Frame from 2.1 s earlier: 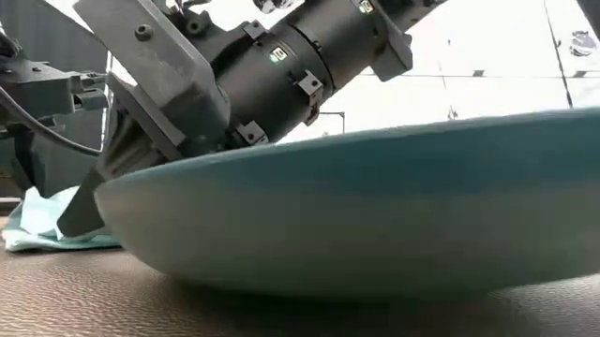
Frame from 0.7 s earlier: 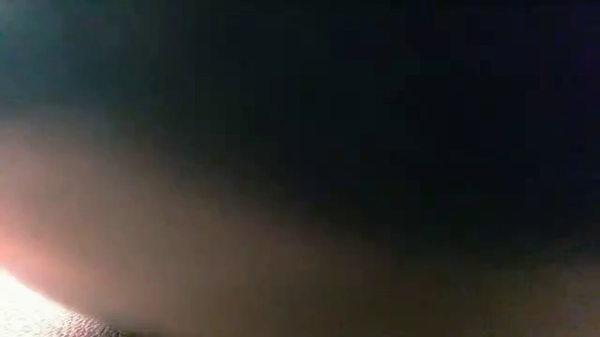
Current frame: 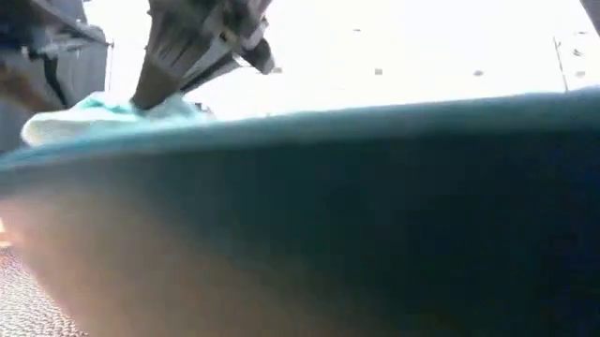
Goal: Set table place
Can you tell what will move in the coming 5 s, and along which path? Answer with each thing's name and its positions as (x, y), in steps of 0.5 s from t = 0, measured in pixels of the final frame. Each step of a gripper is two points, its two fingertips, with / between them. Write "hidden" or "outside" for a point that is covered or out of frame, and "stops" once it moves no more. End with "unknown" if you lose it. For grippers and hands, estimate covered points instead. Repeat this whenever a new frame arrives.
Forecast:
light blue cloth napkin: (117, 145) (180, 108) (225, 130) (270, 153) hidden hidden hidden hidden hidden hidden hidden
left gripper: (62, 113)/(56, 115) (107, 56)/(100, 62) (157, 79)/(151, 84) (207, 101)/(202, 106) (241, 118)/(235, 121) (255, 146)/(250, 149) (255, 160)/(249, 163) (252, 159)/(246, 162) (248, 158)/(243, 160) (252, 156)/(246, 158) (245, 170)/(239, 173)
right gripper: (142, 110)/(133, 103) (205, 52)/(198, 46) (267, 75)/(265, 70) (328, 97)/(332, 94) (367, 133)/(374, 133) (379, 149)/(386, 150) (377, 152)/(384, 153) (376, 154)/(382, 155) (374, 155)/(381, 156) (370, 154)/(377, 155) (360, 169)/(367, 170)

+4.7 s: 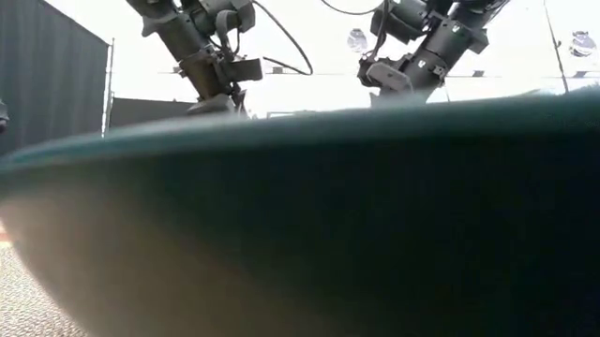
teal shallow bowl: (342, 229) (342, 229) (342, 229) (342, 229) (347, 232) (353, 235) stops
left gripper: (255, 154)/(249, 157) (238, 180)/(231, 183) (228, 200)/(222, 203) (228, 206)/(221, 209) stops
right gripper: (367, 153)/(374, 154) (355, 180)/(362, 181) (352, 194)/(358, 195) (361, 207)/(368, 208) (364, 210)/(371, 211) (365, 211)/(371, 211) (354, 200)/(361, 201) (343, 189)/(353, 190) (344, 188)/(355, 190) (366, 207)/(375, 209) (354, 198)/(366, 200)

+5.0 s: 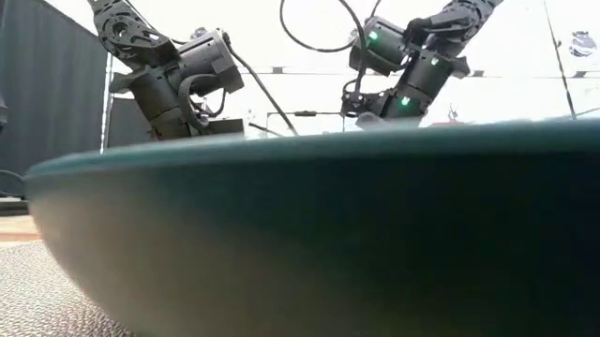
teal shallow bowl: (354, 236) (354, 236) (354, 236) (354, 236) (354, 236) (354, 236) (354, 236) (350, 235) (340, 229) (330, 223) (330, 223)
left gripper: (226, 209)/(219, 212) (230, 207)/(216, 212) (233, 206)/(213, 212) (235, 204)/(207, 211) (227, 165)/(192, 168) (217, 198)/(174, 205) (216, 210)/(175, 217) (212, 219)/(185, 225) (205, 222)/(193, 226) (202, 223)/(195, 226) (207, 194)/(200, 197)
right gripper: (354, 198)/(366, 200) (364, 204)/(375, 206) (374, 210)/(385, 212) (353, 195)/(367, 198) (327, 146)/(351, 152) (323, 186)/(347, 190) (322, 202)/(346, 205) (323, 212)/(339, 214) (325, 214)/(335, 216) (327, 214)/(334, 215) (339, 152)/(345, 153)

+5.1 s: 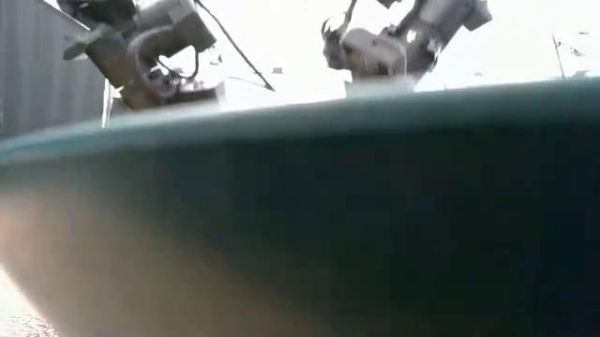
light blue cloth napkin: hidden (266, 114) (257, 92) (251, 95) hidden hidden hidden hidden (284, 80) (313, 107) (319, 151)
left gripper: (207, 190)/(201, 193) (219, 85)/(214, 90) (198, 51)/(193, 55) (188, 38)/(184, 43) (216, 103)/(211, 107) (236, 139)/(230, 143) (247, 147)/(241, 151) (254, 139)/(248, 143) (232, 31)/(226, 35) (209, 7)/(205, 12) (216, 63)/(212, 69)
right gripper: (340, 143)/(347, 144) (315, 34)/(321, 36) (305, 12)/(311, 15) (307, 26)/(313, 29) (329, 82)/(335, 84) (341, 116)/(347, 118) (345, 130)/(351, 131) (350, 127)/(356, 129) (360, 27)/(367, 30) (361, 20)/(367, 23) (357, 78)/(362, 81)

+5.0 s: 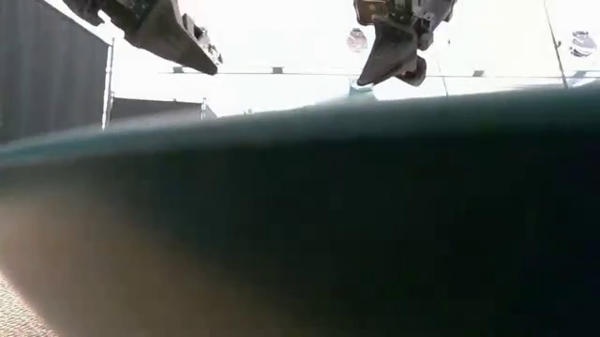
light blue cloth napkin: (319, 154) (319, 154) (319, 154) (319, 154) (313, 150) (292, 133) hidden hidden hidden hidden hidden
left gripper: (217, 68)/(213, 74) (231, 84)/(194, 90) (253, 114)/(208, 120) (253, 126)/(223, 131) (241, 121)/(233, 125) (243, 70)/(236, 74) (225, 109)/(218, 113) (208, 148)/(200, 151) (204, 153)/(196, 157) (204, 151)/(195, 155) (211, 144)/(201, 148)
right gripper: (357, 82)/(362, 85) (357, 82)/(362, 85) (357, 82)/(362, 85) (357, 82)/(362, 85) (357, 81)/(361, 83) (354, 79)/(360, 81) (352, 107)/(358, 109) (350, 134)/(357, 136) (364, 146)/(371, 147) (383, 154)/(390, 155) (393, 157)/(401, 158)

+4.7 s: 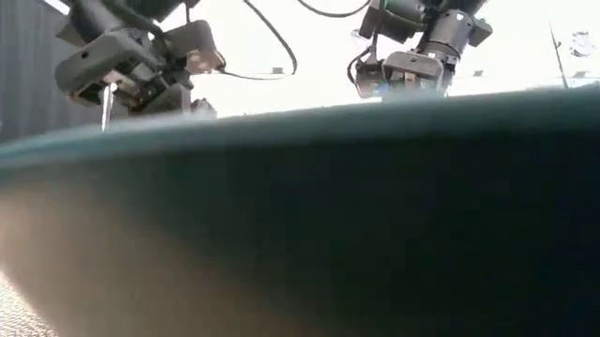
teal shallow bowl: (330, 225) (330, 225) (330, 225) (330, 225) (330, 225) (330, 224) (340, 225) (364, 229) (389, 234) (432, 242) (448, 243)
light blue cloth napkin: hidden hidden hidden hidden hidden hidden hidden hidden (61, 212) (92, 221) (105, 222)
left gripper: (203, 150)/(194, 154) (216, 140)/(206, 145) (228, 131)/(218, 135) (236, 129)/(226, 133) (227, 154)/(218, 158) (216, 179)/(207, 183) (189, 194)/(178, 197) (140, 192)/(127, 192) (92, 190)/(75, 188) (46, 170)/(19, 168) (80, 173)/(61, 172)
right gripper: (390, 157)/(397, 158) (396, 157)/(403, 158) (401, 157)/(409, 158) (410, 156)/(418, 157) (431, 152)/(439, 153) (446, 168)/(455, 169) (450, 190)/(459, 191) (441, 198)/(450, 199) (431, 206)/(441, 207) (426, 208)/(447, 209) (422, 211)/(452, 212)

